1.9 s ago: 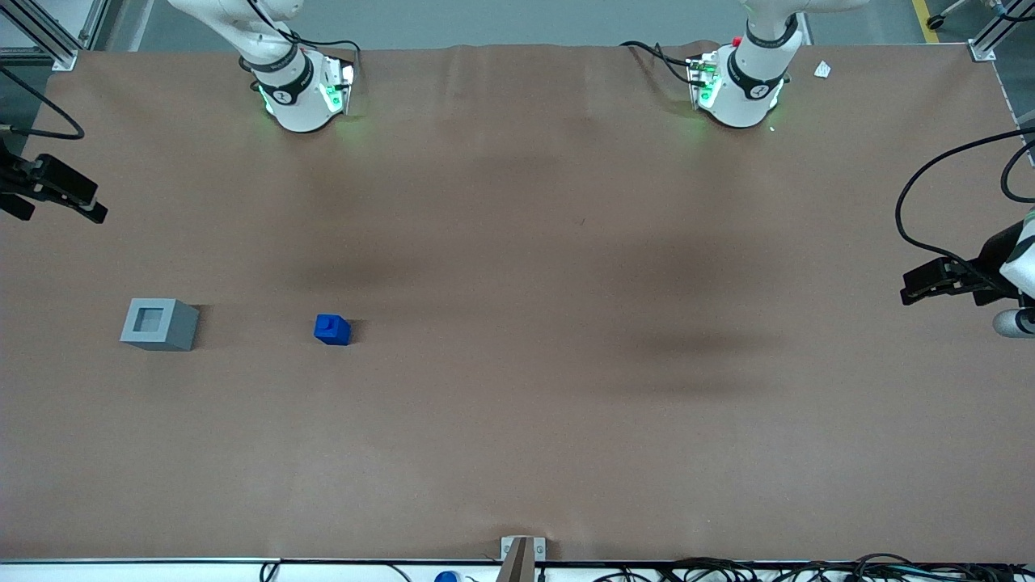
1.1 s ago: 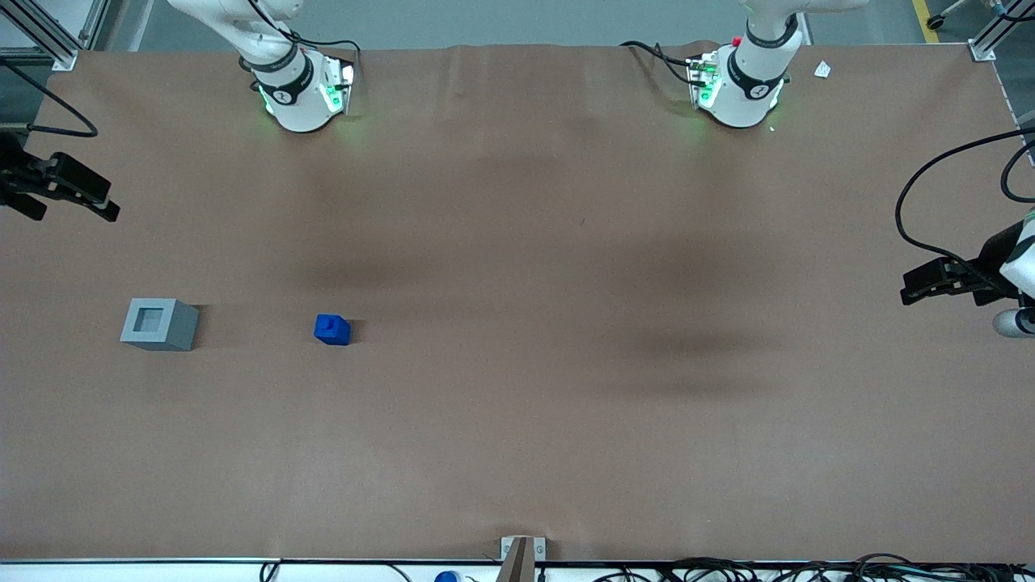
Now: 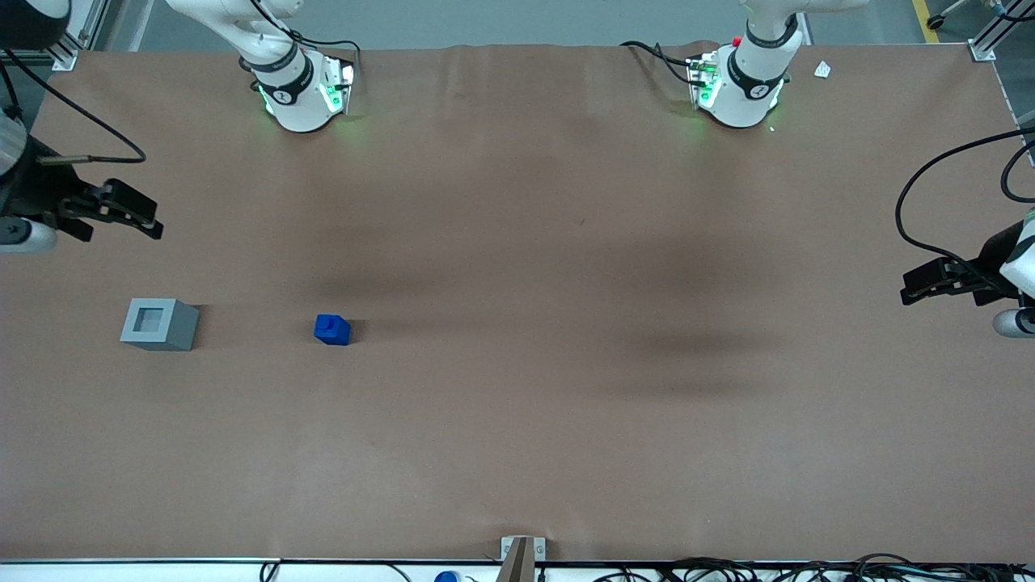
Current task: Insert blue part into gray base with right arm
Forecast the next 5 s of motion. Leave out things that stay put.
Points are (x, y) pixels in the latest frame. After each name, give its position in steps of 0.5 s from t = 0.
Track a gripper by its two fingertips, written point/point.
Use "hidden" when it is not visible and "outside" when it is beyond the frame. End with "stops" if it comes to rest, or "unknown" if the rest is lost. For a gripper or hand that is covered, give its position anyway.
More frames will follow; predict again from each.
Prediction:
gripper: (96, 237)/(160, 234) (172, 272)/(230, 272) (252, 306)/(303, 308) (275, 314)/(323, 316) (290, 323)/(335, 327) (302, 328)/(344, 332) (305, 326)/(346, 331) (305, 327)/(347, 331) (307, 325)/(347, 330) (313, 324)/(346, 327) (320, 325)/(342, 327)

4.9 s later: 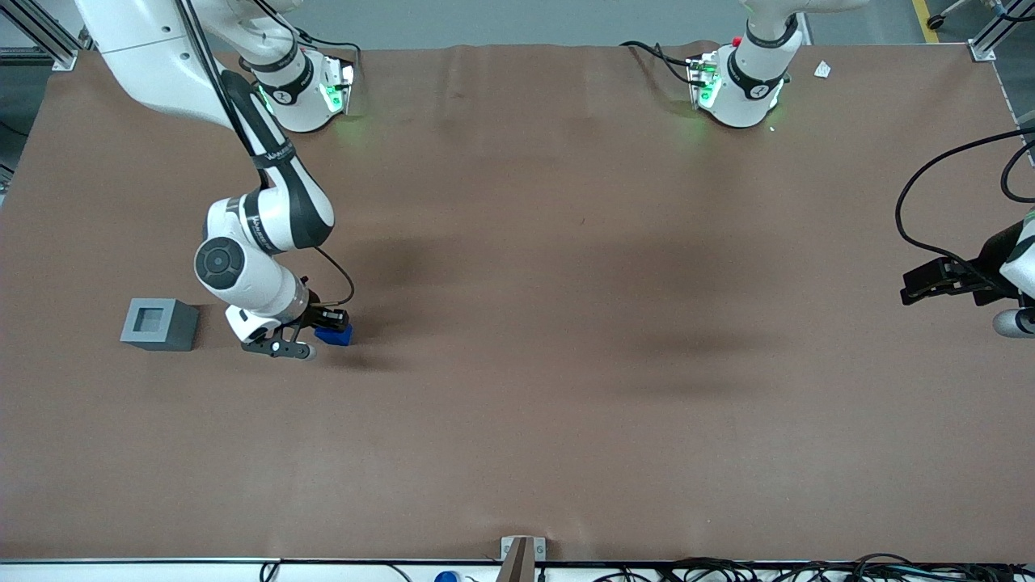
blue part: (333, 330) (310, 330) (267, 328) (206, 322) (158, 311) (123, 299) (105, 291) (108, 299) (114, 307) (122, 314) (129, 315)
gripper: (319, 325)/(342, 327) (316, 326)/(338, 328) (253, 322)/(277, 326) (188, 314)/(214, 316) (137, 304)/(163, 306) (105, 292)/(130, 294) (85, 285)/(110, 285) (87, 292)/(112, 293) (101, 299)/(126, 300) (102, 307)/(126, 308) (110, 311)/(134, 311)

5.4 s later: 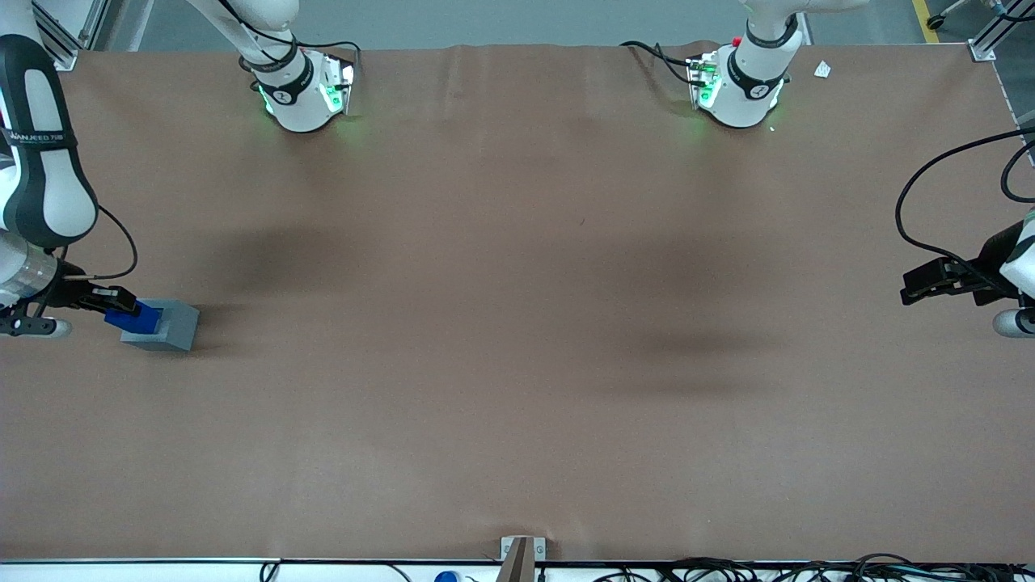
gripper: (114, 311)/(138, 312) (115, 311)/(138, 312) (115, 310)/(138, 311) (115, 310)/(138, 310) (121, 309)/(144, 309) (122, 310)/(145, 311) (121, 313)/(148, 313) (100, 313)/(144, 313) (78, 308)/(128, 305) (66, 291)/(121, 286) (76, 248)/(134, 244)

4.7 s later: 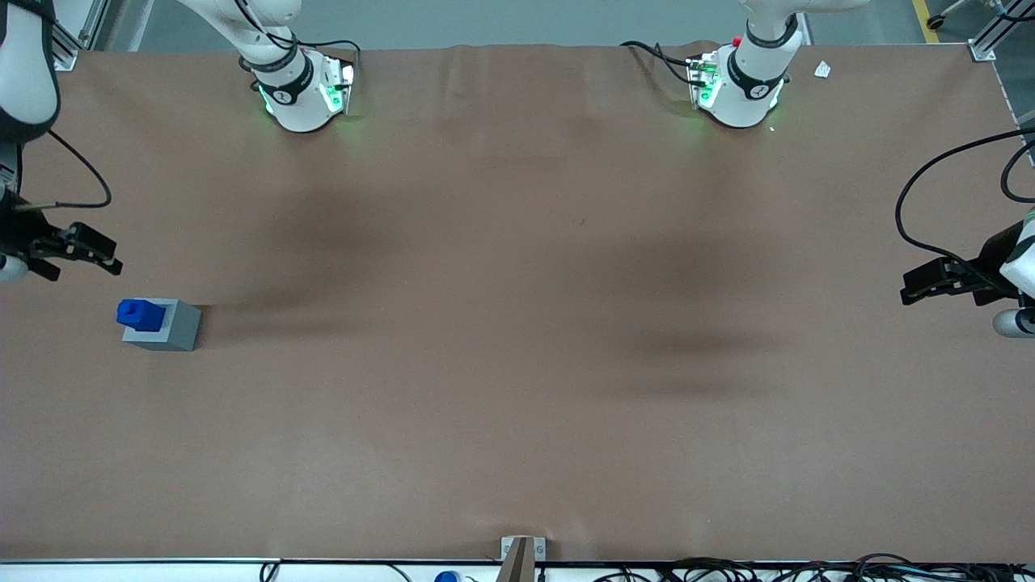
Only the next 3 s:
gripper: (62, 275)/(120, 269) (82, 229)/(142, 227) (73, 176)/(136, 174) (73, 162)/(137, 162) (69, 162)/(134, 163) (20, 192)/(89, 193) (40, 210)/(107, 212)

